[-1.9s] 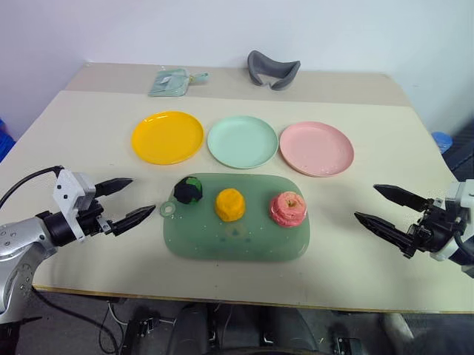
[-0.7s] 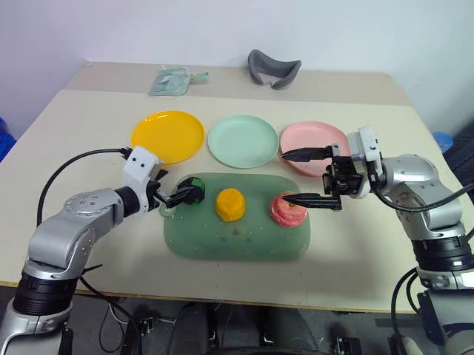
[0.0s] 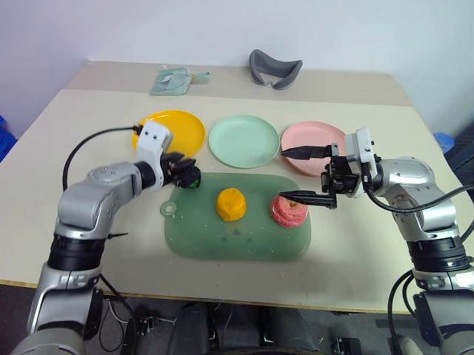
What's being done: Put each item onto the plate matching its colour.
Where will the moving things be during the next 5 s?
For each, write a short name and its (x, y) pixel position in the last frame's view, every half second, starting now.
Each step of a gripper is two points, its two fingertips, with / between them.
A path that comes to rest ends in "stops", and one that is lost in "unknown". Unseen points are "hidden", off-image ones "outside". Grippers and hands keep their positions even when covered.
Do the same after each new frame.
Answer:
dark green and black clay lump: (188, 176) (188, 176) (188, 176) (188, 176) (194, 168) (207, 138) (222, 135) (231, 138) stops
yellow clay lump: (230, 205) (230, 205) (230, 205) (230, 205) (230, 205) (233, 204) (233, 204) (233, 204) (231, 200) (221, 176) (212, 153)
left gripper: (184, 155)/(196, 160) (184, 143)/(204, 151) (179, 154)/(204, 165) (178, 172)/(201, 183) (189, 163)/(205, 172) (203, 134)/(217, 142) (221, 130)/(236, 137) (229, 137)/(246, 151) (222, 153)/(236, 181) (212, 148)/(228, 168) (202, 142)/(221, 155)
right gripper: (281, 153)/(278, 193) (283, 150)/(280, 189) (284, 151)/(280, 190) (285, 156)/(281, 194) (301, 142)/(286, 171) (336, 152)/(312, 174) (350, 160)/(322, 182) (350, 167)/(322, 191) (335, 175)/(313, 206) (329, 169)/(308, 202) (323, 164)/(303, 198)

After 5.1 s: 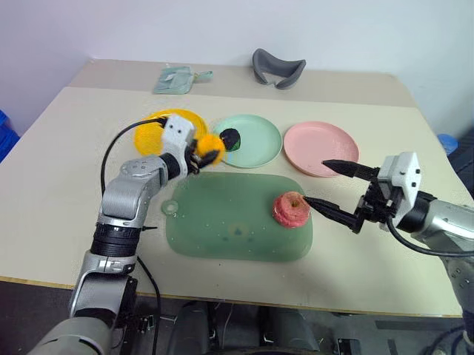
yellow clay lump: (210, 149) (175, 134) (164, 131) (163, 131) (160, 131) (158, 131) stops
pink-red apple: (293, 209) (293, 209) (293, 209) (292, 209) (287, 204) (283, 190) (279, 176) (274, 168) (275, 168) (280, 171) (281, 173)
left gripper: (200, 141)/(219, 152) (165, 129)/(188, 130) (161, 128)/(186, 131) (200, 153)/(218, 179) (213, 194)/(219, 235) (210, 187)/(219, 226) (207, 180)/(220, 217) (208, 182)/(221, 221) stops
right gripper: (321, 163)/(302, 197) (309, 152)/(287, 184) (302, 157)/(281, 188) (294, 188)/(279, 220) (295, 184)/(278, 214) (303, 148)/(283, 174) (312, 112)/(288, 133) (289, 142)/(273, 164) (278, 149)/(262, 172) (276, 149)/(260, 173) (275, 152)/(263, 170)

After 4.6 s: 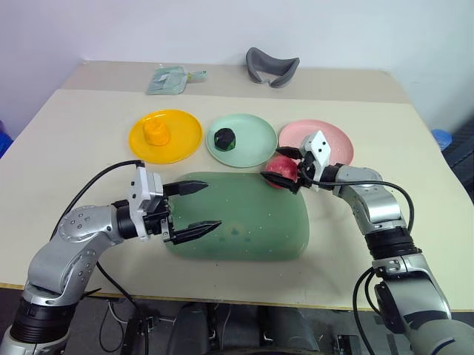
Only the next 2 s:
pink-red apple: (281, 172) (281, 173) (286, 161) (307, 117) (318, 132)
left gripper: (209, 184)/(222, 222) (209, 185)/(222, 222) (210, 184)/(223, 220) (211, 180)/(226, 216) (213, 174)/(227, 211)
right gripper: (276, 149)/(260, 173) (275, 152)/(264, 169) (282, 140)/(270, 154) (310, 93)/(293, 104) (324, 112)/(307, 118)

